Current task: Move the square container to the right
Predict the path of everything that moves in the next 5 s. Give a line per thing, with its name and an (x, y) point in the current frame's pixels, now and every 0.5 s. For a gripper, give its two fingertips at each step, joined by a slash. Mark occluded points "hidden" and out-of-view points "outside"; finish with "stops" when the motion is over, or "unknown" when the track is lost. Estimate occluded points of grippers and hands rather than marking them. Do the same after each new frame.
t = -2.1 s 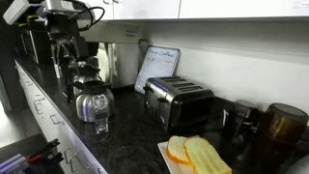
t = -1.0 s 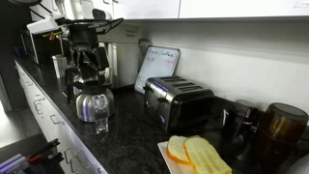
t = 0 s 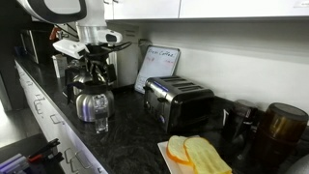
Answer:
clear square container: (101, 114) (101, 114) (101, 114) (101, 114) (101, 114) (101, 114) (102, 114) (106, 108) (110, 106) (111, 106) (111, 109)
gripper: (110, 89)/(97, 83) (110, 95)/(97, 89) (110, 97)/(97, 91) (110, 99)/(98, 93) (106, 104)/(94, 97) (104, 106)/(94, 100) (103, 107)/(97, 103) (108, 102)/(100, 99) (115, 98)/(102, 96) stops

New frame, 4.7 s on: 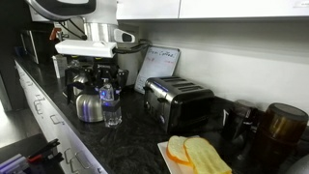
clear square container: (111, 106) (111, 112) (110, 119) (114, 126) (114, 127) (121, 130) (136, 136) (145, 141) (147, 143) stops
gripper: (116, 99)/(103, 97) (116, 101)/(103, 99) (117, 112)/(102, 111) (124, 121)/(108, 119) (123, 121)/(107, 119) (129, 123)/(113, 122) (145, 130)/(129, 129) (153, 135)/(138, 133) (158, 135)/(133, 131) (161, 129)/(133, 126) (160, 130)/(132, 126)

